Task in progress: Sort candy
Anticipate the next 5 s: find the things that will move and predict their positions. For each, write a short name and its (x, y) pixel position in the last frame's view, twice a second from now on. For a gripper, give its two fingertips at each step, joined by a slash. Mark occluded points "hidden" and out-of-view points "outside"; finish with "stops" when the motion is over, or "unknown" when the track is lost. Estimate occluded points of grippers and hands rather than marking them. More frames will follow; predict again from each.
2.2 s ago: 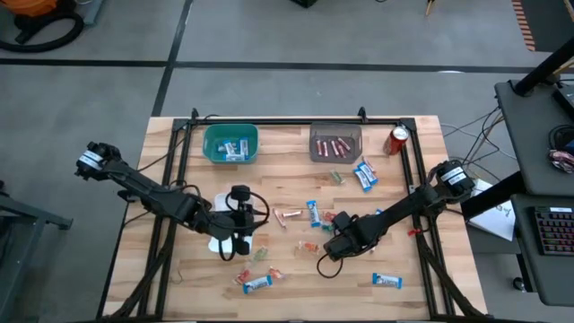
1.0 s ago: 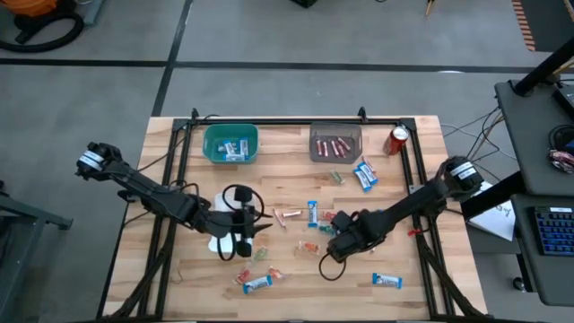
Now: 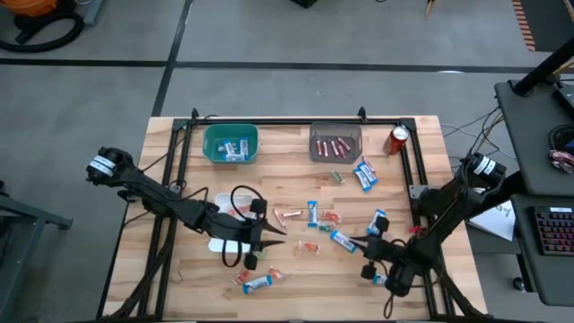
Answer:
blue wrapped candy bar: (343, 240) (343, 240) (343, 240) (344, 241) (345, 241) (342, 237) (327, 221) (306, 198) (286, 180) (264, 167) (252, 157)
robot's left gripper: (286, 235)/(285, 241) (288, 234)/(287, 240) (289, 231)/(288, 237) (289, 230)/(289, 235) (289, 230)/(289, 235) (289, 228)/(288, 234) (269, 210)/(269, 216) (249, 197)/(249, 203) (243, 192)/(243, 198) (227, 182)/(227, 188) (223, 181)/(223, 186)
robot's right gripper: (350, 240)/(350, 238) (347, 245)/(351, 233) (344, 246)/(349, 232) (344, 245)/(348, 236) (344, 244)/(346, 238) (344, 243)/(346, 237) (329, 226)/(332, 220) (305, 198)/(307, 192) (285, 184)/(286, 178) (262, 171)/(264, 165) (252, 156)/(253, 150)

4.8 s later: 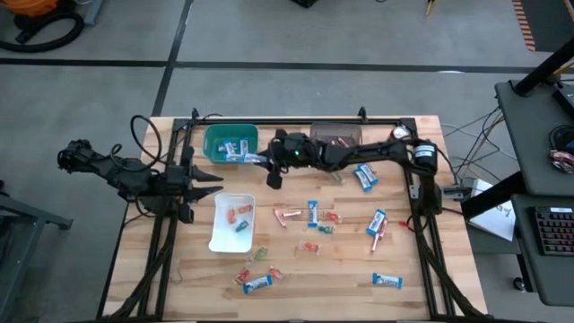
blue wrapped candy bar: (254, 159) (249, 155) (245, 151) stops
robot's left gripper: (224, 180)/(224, 186) (224, 181)/(224, 187) (224, 181)/(224, 187) (226, 184)/(226, 189) (249, 200)/(249, 205) (267, 215)/(267, 221) (275, 233)/(273, 238) (279, 225)/(277, 229) (281, 217)/(279, 221) stops
robot's right gripper: (256, 161)/(257, 155) (247, 151)/(248, 145) (239, 146)/(241, 139) (246, 150)/(248, 142) (278, 180)/(279, 170) (323, 219)/(323, 209) (344, 242)/(345, 232) (354, 254)/(353, 244) stops

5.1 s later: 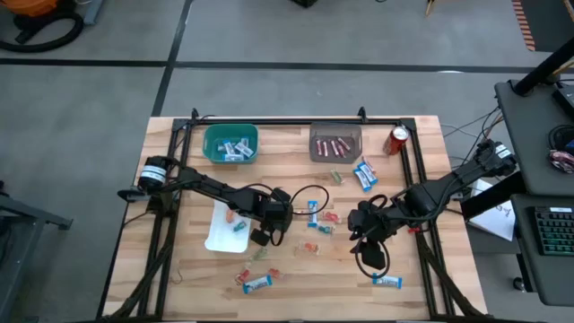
pink candy roll: hidden hidden hidden (328, 140) (333, 140) (333, 147) stops
robot's left gripper: (280, 219)/(278, 223) (288, 218)/(288, 219) (323, 180)/(323, 181) (328, 140)/(329, 141) (332, 138)/(333, 139) (330, 139)/(332, 144) (335, 144)/(337, 150) (330, 165)/(330, 171) (298, 191)/(298, 197) (284, 194)/(285, 199) (275, 189)/(276, 195)
robot's right gripper: (352, 251)/(351, 241) (353, 251)/(353, 240) (359, 259)/(357, 247) (357, 257)/(355, 245) (356, 256)/(354, 244) (355, 255)/(354, 242) (353, 251)/(353, 239) (351, 240)/(354, 229) (347, 221)/(353, 213) (337, 201)/(344, 195) (339, 182)/(347, 179)

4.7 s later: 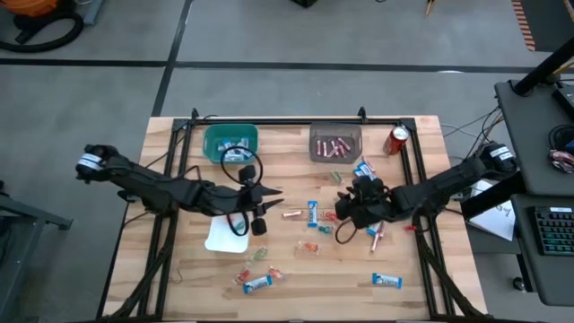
light green wrapped candy: (337, 177) (337, 177) (337, 177) hidden hidden hidden (318, 234) (318, 234) (318, 233) (316, 231) hidden
robot's left gripper: (282, 193)/(283, 199) (272, 187)/(273, 192) (271, 186)/(273, 191) (271, 186)/(273, 191) (278, 188)/(279, 193) (295, 214)/(295, 222) (308, 227)/(306, 238) (316, 227)/(315, 238) (316, 232)/(315, 233) (314, 231)/(314, 231) (288, 217)/(288, 217)
robot's right gripper: (338, 193)/(346, 188) (337, 180)/(345, 176) (334, 179)/(342, 176) (335, 180)/(340, 178) (332, 190)/(332, 189) (324, 224)/(324, 224) (319, 236)/(319, 235) (319, 238)/(319, 237) (319, 237)/(319, 236) (318, 235)/(318, 230) (318, 236)/(318, 227)

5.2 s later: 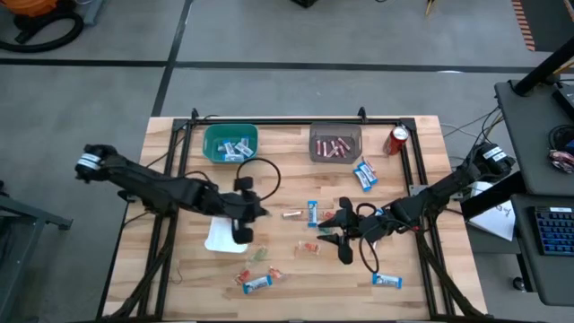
robot's left gripper: (267, 213)/(267, 213) (237, 213)/(237, 213) (236, 215)/(236, 215) (234, 211)/(235, 219) (241, 202)/(242, 211) (242, 186)/(247, 195) (243, 188)/(247, 196) (244, 189)/(249, 198) (244, 187)/(249, 195) stops
robot's right gripper: (318, 236)/(318, 226) (317, 235)/(318, 225) (318, 235)/(319, 225) (317, 234)/(318, 224) (313, 215)/(316, 205) (304, 213)/(306, 203) (293, 216)/(294, 206) (292, 217)/(292, 209) (292, 217)/(292, 216) (288, 194)/(288, 194) (329, 144)/(329, 144)

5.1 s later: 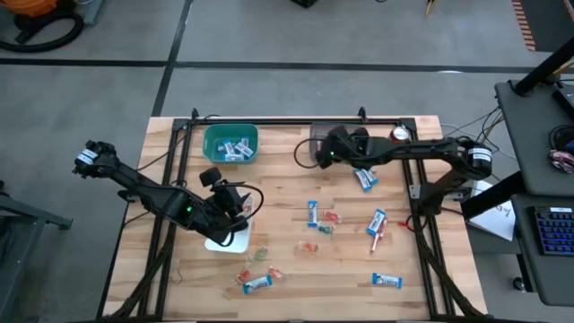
red wrapped candy: (330, 216) (330, 216) (330, 216) (330, 216) (330, 216) (330, 216) (329, 216) (327, 215) hidden (309, 214) (300, 228)
robot's left gripper: (245, 183)/(249, 192) (245, 183)/(250, 192) (249, 188)/(253, 197) (260, 204)/(262, 214) (262, 204)/(264, 214) (262, 203)/(264, 214) (262, 203)/(264, 214) (263, 205)/(265, 215) (264, 204)/(266, 214) (271, 212)/(272, 222) (282, 217)/(282, 231)
robot's right gripper: (333, 142)/(333, 142) (339, 140)/(340, 139) (329, 153)/(332, 150) (327, 208)/(328, 203) (337, 213)/(339, 208) (331, 218)/(332, 213) (330, 217)/(331, 211) (331, 213)/(331, 213) (328, 211)/(328, 210) (309, 214)/(309, 213) (302, 227)/(302, 227)

